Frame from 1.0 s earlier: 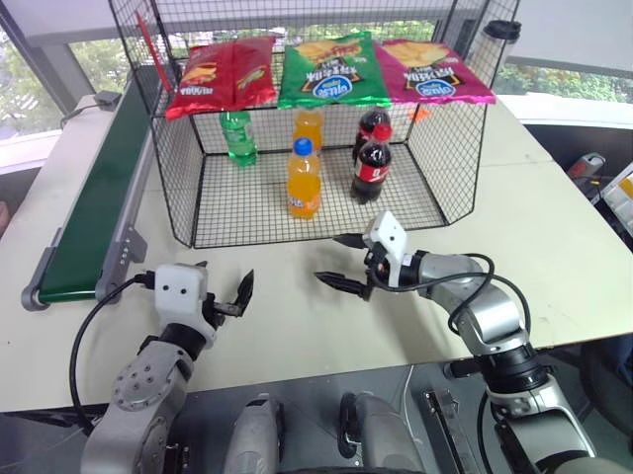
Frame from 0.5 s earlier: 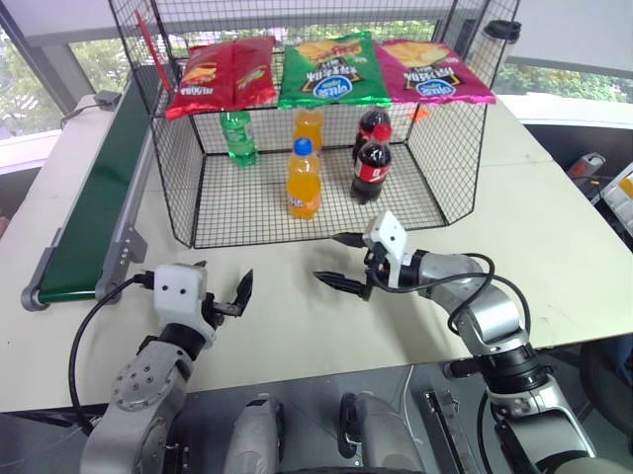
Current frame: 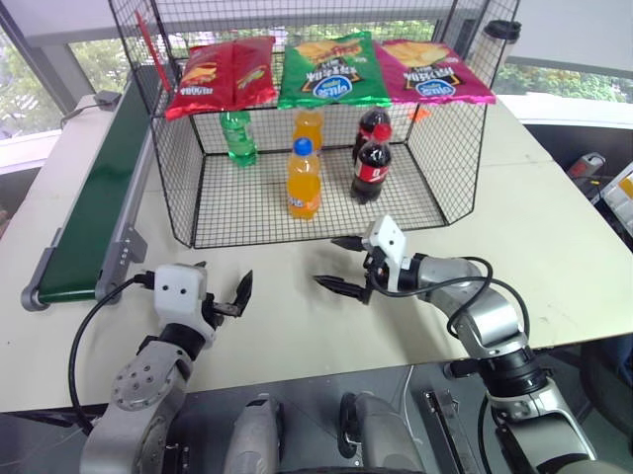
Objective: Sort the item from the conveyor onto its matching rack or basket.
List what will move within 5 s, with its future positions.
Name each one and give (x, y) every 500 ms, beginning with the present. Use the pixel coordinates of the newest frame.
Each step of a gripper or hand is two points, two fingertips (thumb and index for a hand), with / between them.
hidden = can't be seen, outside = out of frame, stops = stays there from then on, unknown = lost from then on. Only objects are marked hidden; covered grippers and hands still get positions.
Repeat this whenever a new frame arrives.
green soda bottle with yellow cap: hidden hidden (105, 41) (126, 72) (112, 89) (99, 115) (83, 147) (62, 195) (40, 241) (43, 246) (137, 214)
left gripper: (205, 262)/(252, 270) (204, 262)/(251, 270) (200, 261)/(248, 268) (182, 252)/(231, 258) (135, 233)/(190, 238) (81, 242)/(140, 241) (40, 252)/(101, 249) (30, 253)/(92, 247) (22, 241)/(83, 231) (30, 243)/(80, 234) (126, 216)/(178, 214)
right gripper: (330, 240)/(313, 276) (326, 241)/(309, 279) (322, 243)/(306, 282) (320, 242)/(304, 283) (313, 242)/(301, 286) (307, 241)/(298, 289) (305, 241)/(296, 291) (307, 241)/(298, 288) (308, 239)/(299, 286) (309, 238)/(299, 285) (313, 232)/(299, 276)
human hand: outside (2, 196)/(11, 206) (111, 37)/(123, 40) (133, 51)/(144, 56) outside outside outside outside outside outside outside

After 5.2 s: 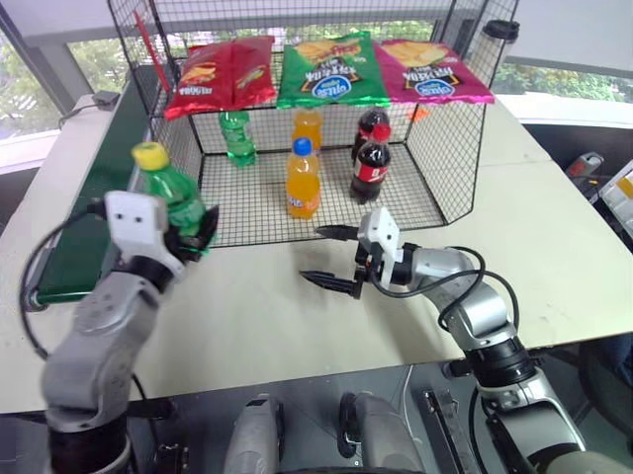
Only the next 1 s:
green soda bottle with yellow cap: (175, 201) (208, 199) (228, 193)
left gripper: (164, 205)/(218, 205) (195, 198)/(243, 199) (213, 188)/(259, 190)
right gripper: (315, 230)/(299, 273) (323, 229)/(305, 268) (331, 231)/(311, 266)

